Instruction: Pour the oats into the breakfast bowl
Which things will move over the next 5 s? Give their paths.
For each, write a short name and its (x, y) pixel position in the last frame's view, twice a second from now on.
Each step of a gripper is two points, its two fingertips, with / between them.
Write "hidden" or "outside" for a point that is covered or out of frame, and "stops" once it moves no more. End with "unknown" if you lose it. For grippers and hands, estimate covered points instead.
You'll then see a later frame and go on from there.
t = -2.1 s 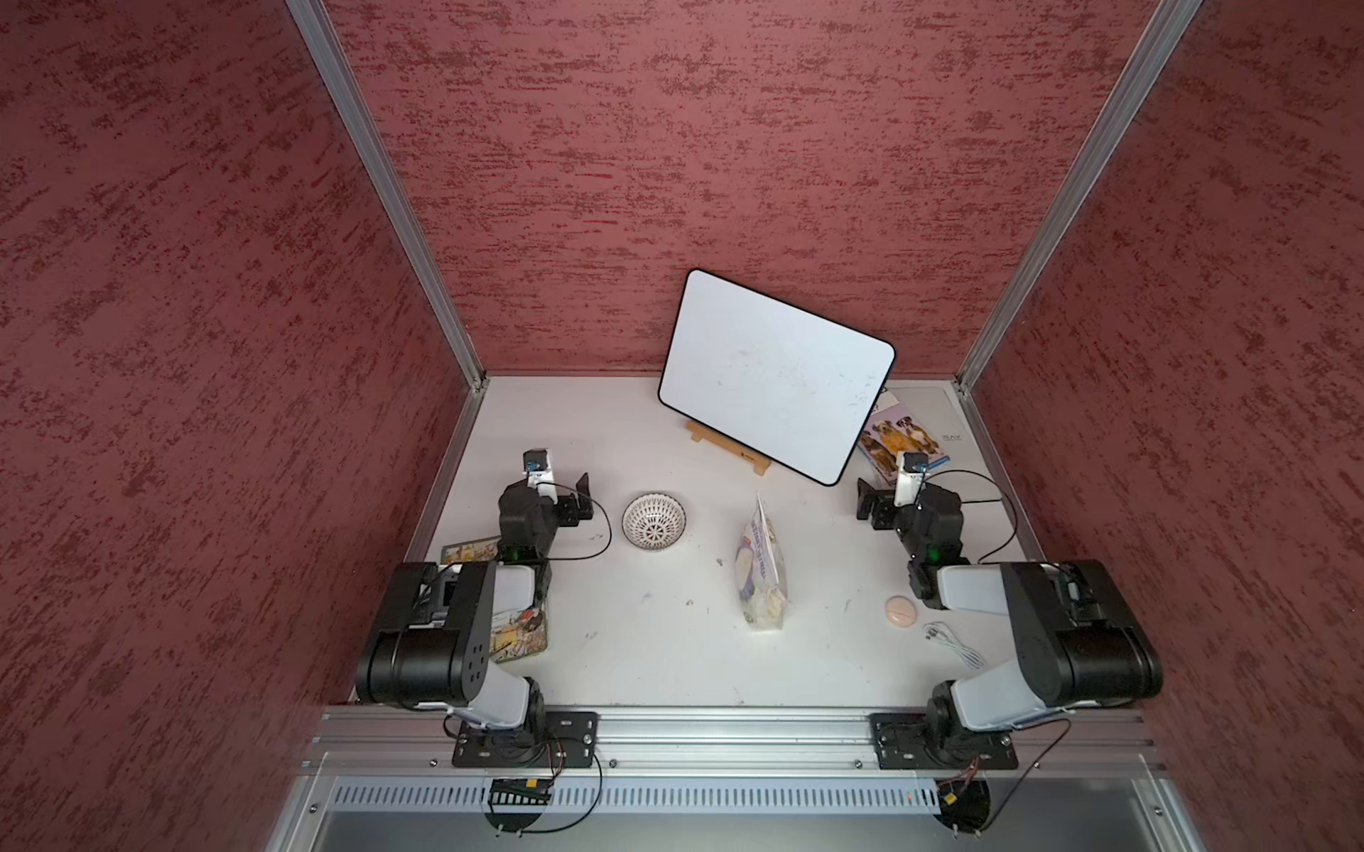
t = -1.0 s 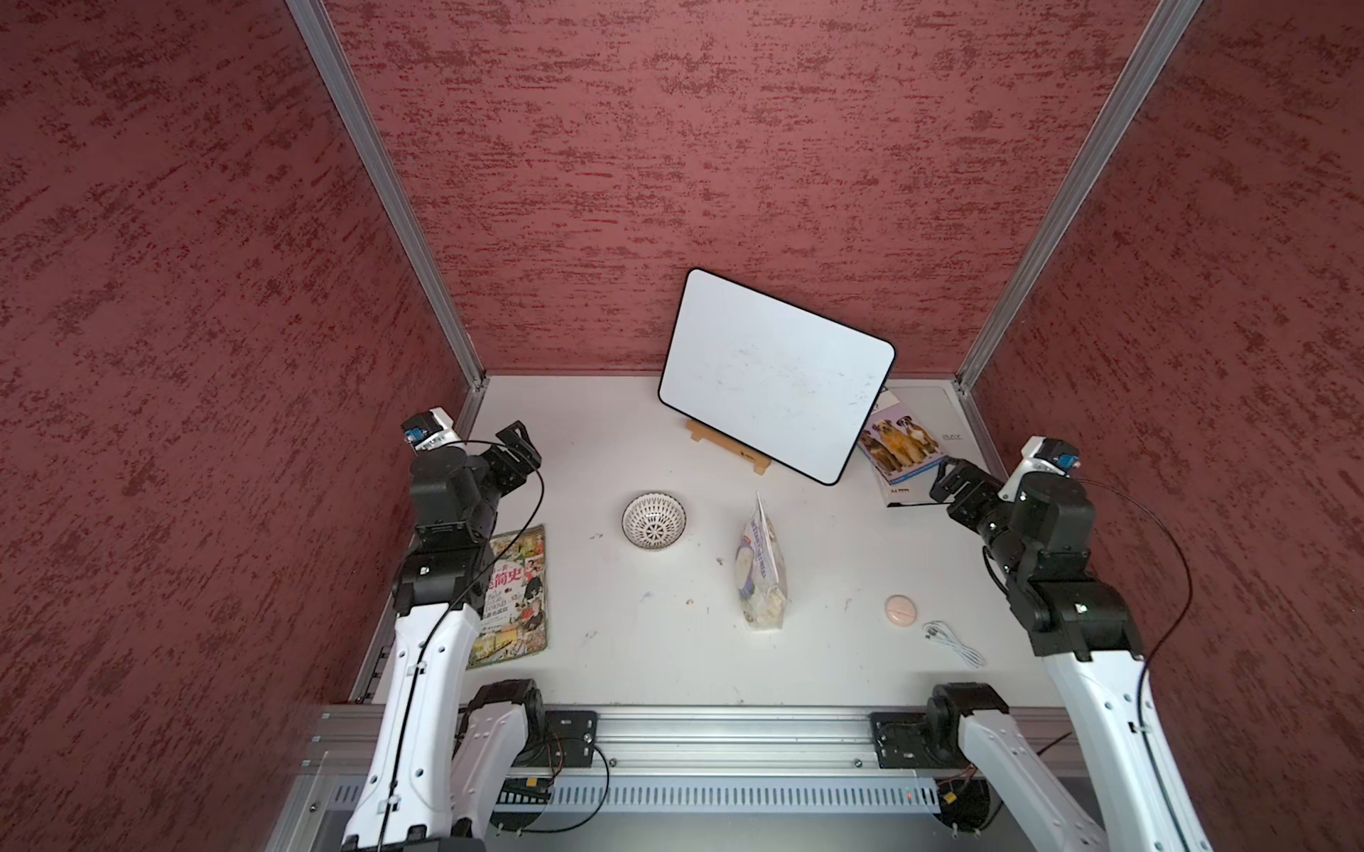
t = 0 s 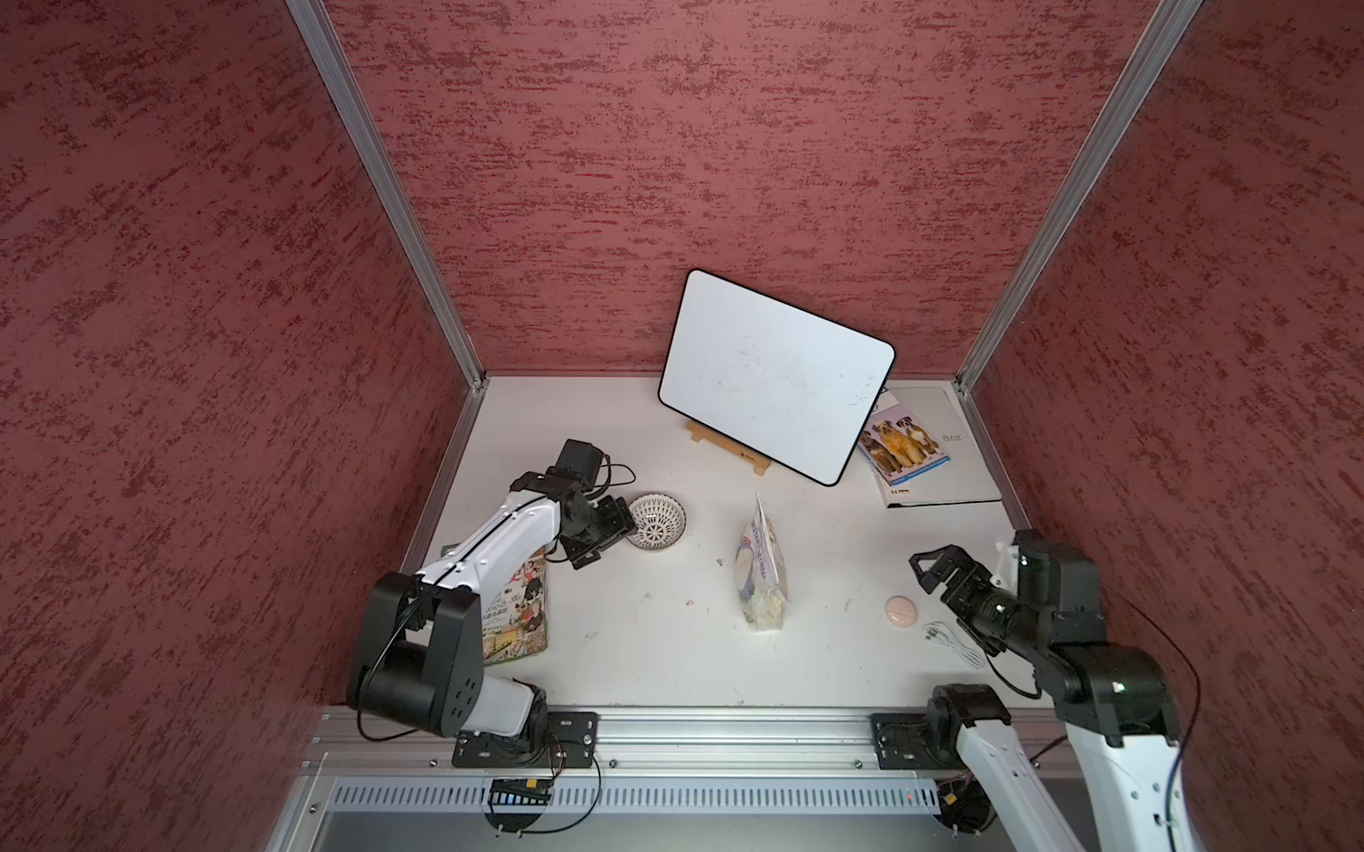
white patterned bowl: (654, 520) (654, 520) (661, 535) (648, 592) stops
robot's left gripper: (600, 554)/(635, 531) (622, 532)/(634, 526) (630, 547)/(633, 545) (617, 605)/(620, 604) (624, 604)/(634, 601) (607, 558)/(647, 542) (607, 586)/(651, 563) (612, 584)/(656, 561) (614, 584)/(658, 561) (615, 583)/(659, 560) (640, 579)/(684, 558)
robot's right gripper: (912, 558)/(953, 600) (914, 561)/(953, 605) (910, 560)/(950, 605) (895, 552)/(935, 592) (880, 542)/(913, 570) (805, 516)/(832, 524) (761, 520)/(776, 521) stops

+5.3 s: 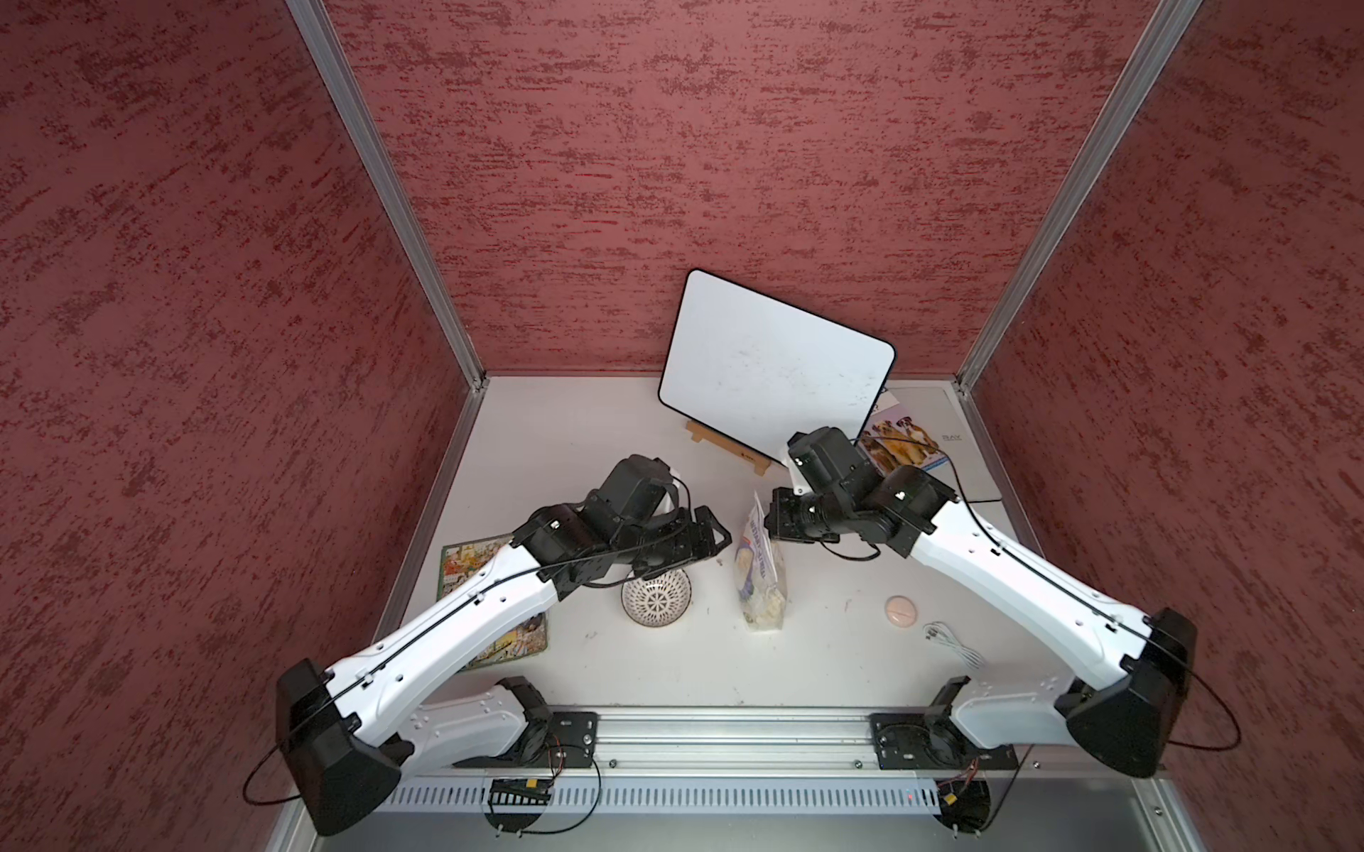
robot's left gripper: (688, 555)/(730, 539) (734, 541)/(766, 532) (743, 541)/(770, 534) (748, 542)/(768, 537) (759, 540)/(772, 537) (766, 536)/(766, 536) (745, 537)/(745, 537) (741, 539)/(741, 539) (746, 538)/(746, 538) (745, 530)/(746, 530) (748, 532)/(774, 524)

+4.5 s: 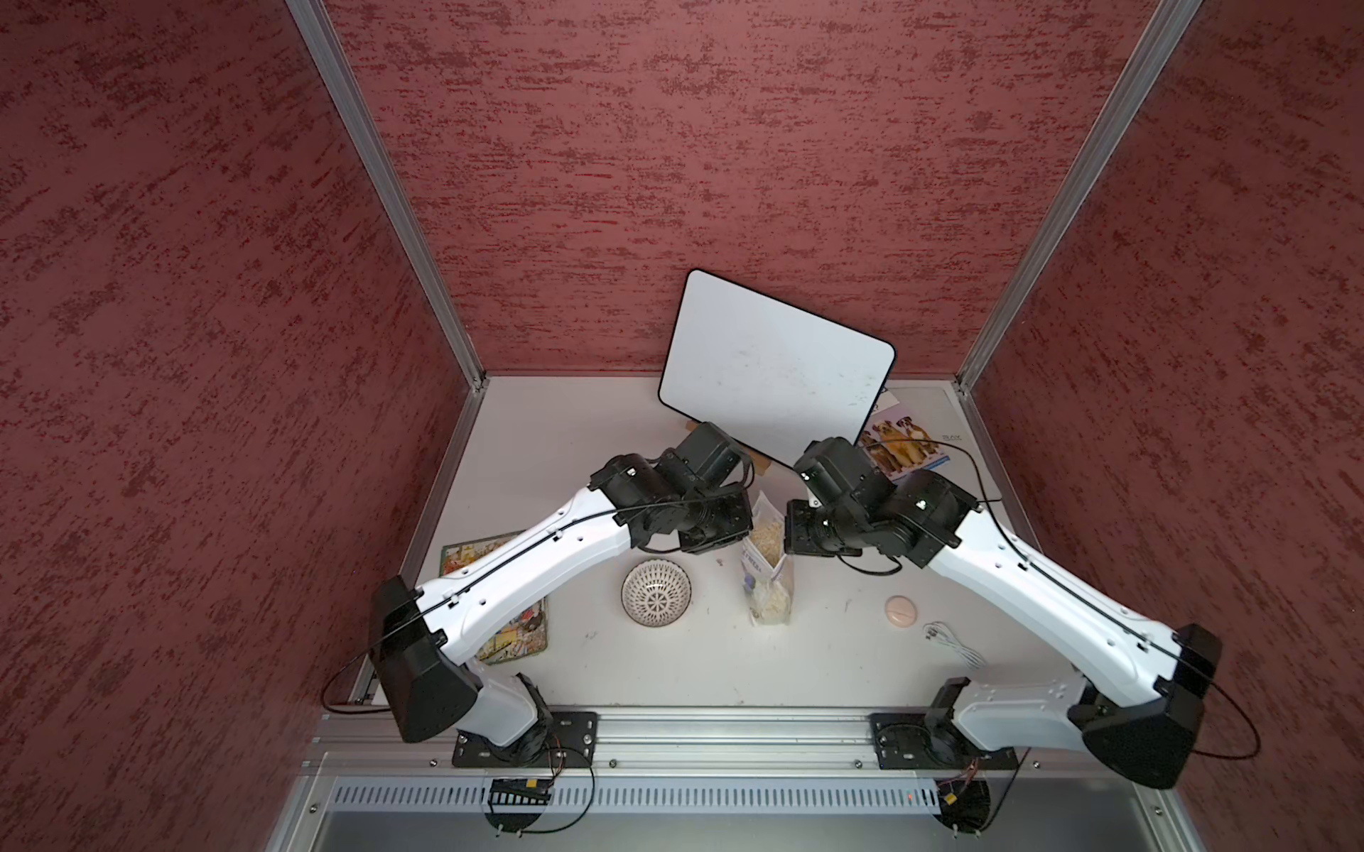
plastic bag of oats: (767, 562) (767, 565) (767, 568) (763, 564) (757, 557) (751, 551) stops
robot's left gripper: (745, 530)/(746, 530) (748, 532)/(774, 524) (737, 510)/(760, 504) (747, 518)/(767, 516) (752, 522)/(753, 522) (734, 515)/(735, 515) stops
robot's right gripper: (788, 534)/(789, 534) (778, 537)/(779, 537) (781, 540)/(782, 540) (781, 540)/(782, 540) (783, 529)/(784, 529) (758, 482)/(785, 476) (814, 550)/(858, 535) (776, 598)/(823, 576) (751, 616)/(797, 587) (727, 588)/(775, 565) (725, 573)/(772, 557)

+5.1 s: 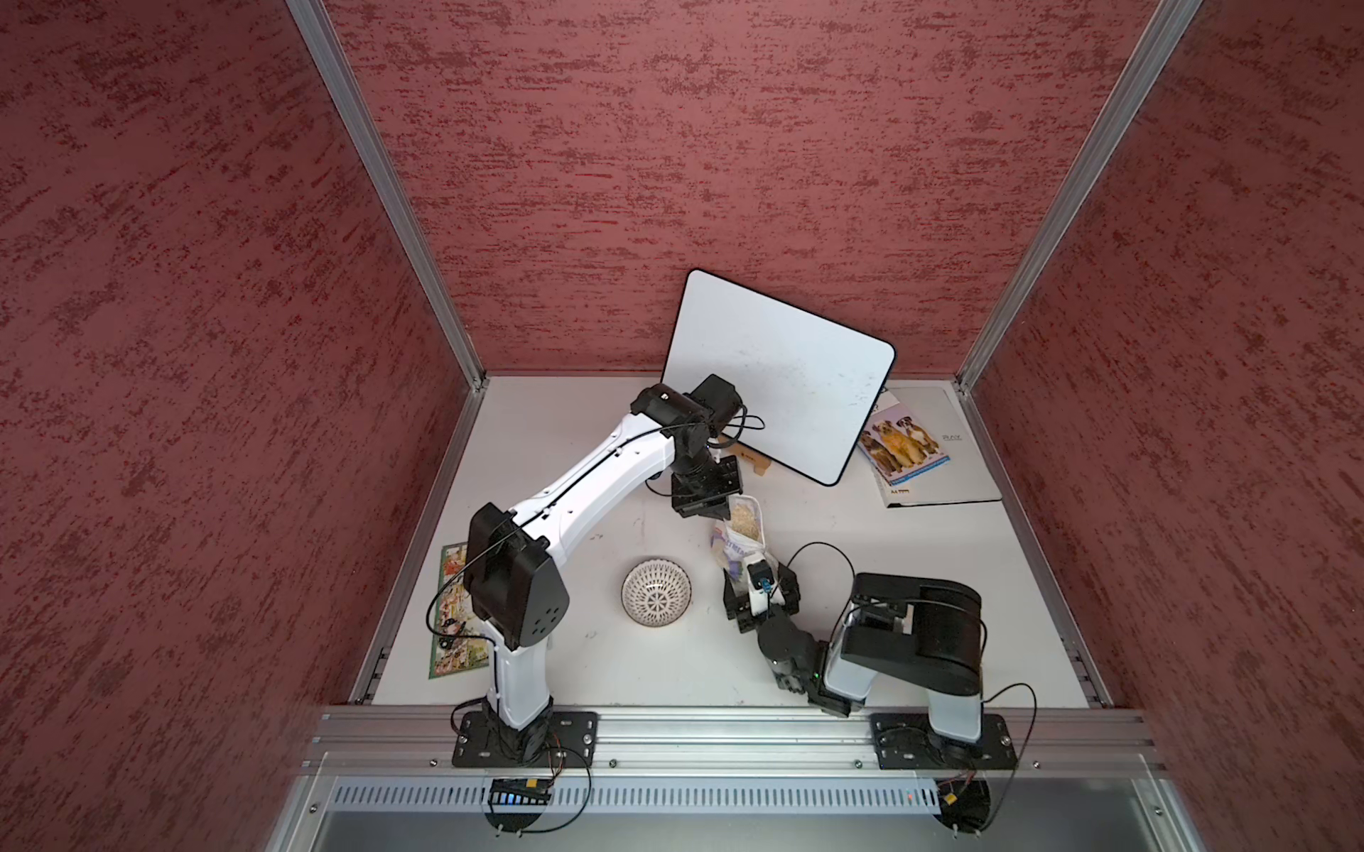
plastic bag of oats: (742, 547) (740, 539) (752, 528) (742, 545) (739, 571) (726, 586) (719, 590) (715, 585) (716, 581) stops
robot's left gripper: (729, 518)/(729, 518) (726, 513)/(727, 513) (726, 496)/(733, 494) (676, 475)/(703, 463) (591, 563)/(628, 532) (584, 600)/(617, 565) (587, 609)/(617, 574) (593, 614)/(622, 580) stops
robot's right gripper: (728, 569)/(769, 555) (741, 567)/(757, 560) (761, 567)/(777, 557) (776, 581)/(789, 566) (791, 608)/(798, 588) (781, 608)/(785, 587) (772, 605)/(773, 583) (766, 589)/(764, 568) (768, 585)/(765, 564) (772, 579)/(767, 558) (766, 566)/(759, 546)

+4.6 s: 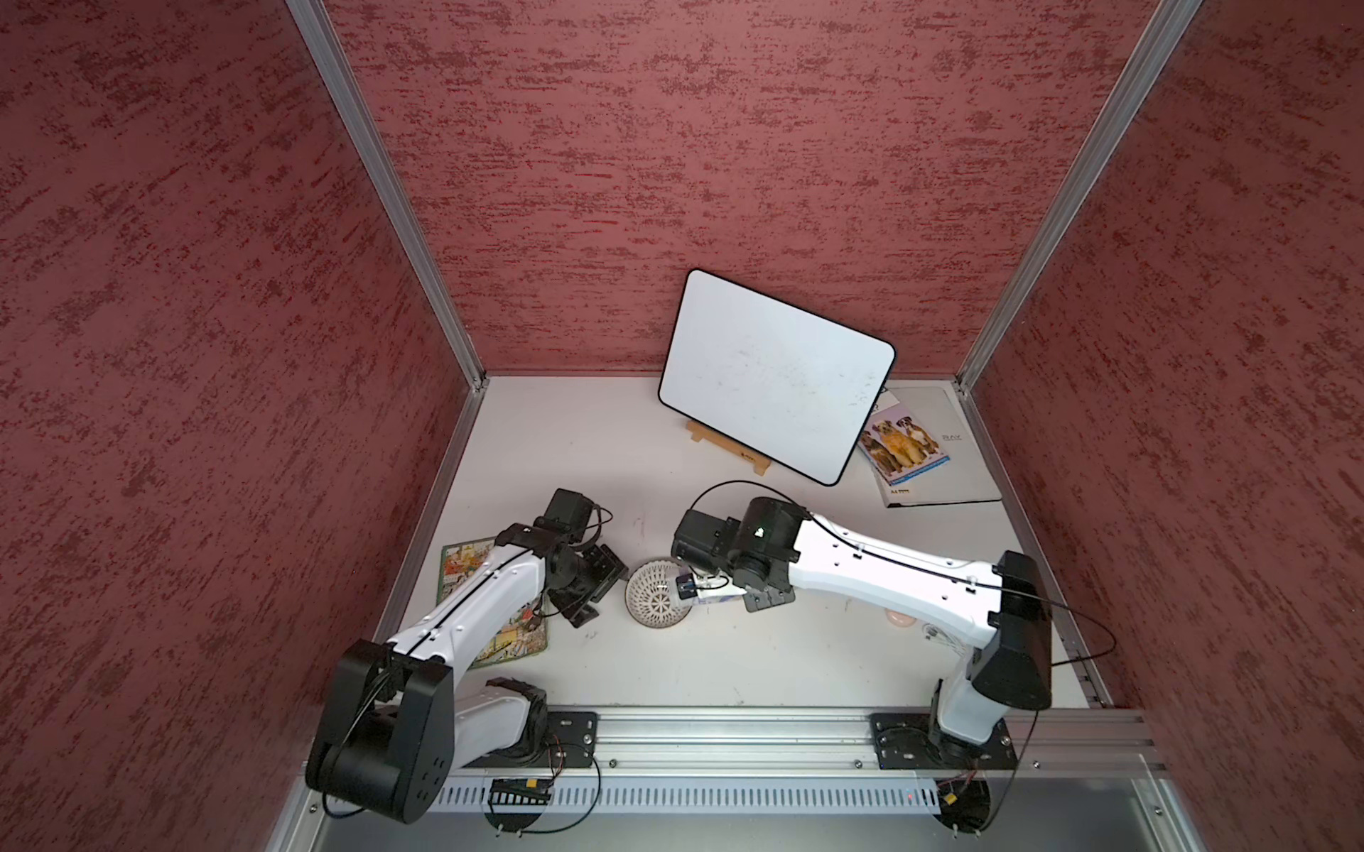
plastic bag of oats: (718, 575) (718, 570) (718, 564) (719, 557) (722, 554) (727, 550) (733, 547) stops
robot's right gripper: (768, 574)/(763, 554) (766, 563)/(759, 544) (761, 558)/(753, 539) (752, 556)/(742, 538) (745, 544)/(734, 527) (750, 547)/(738, 530) stops

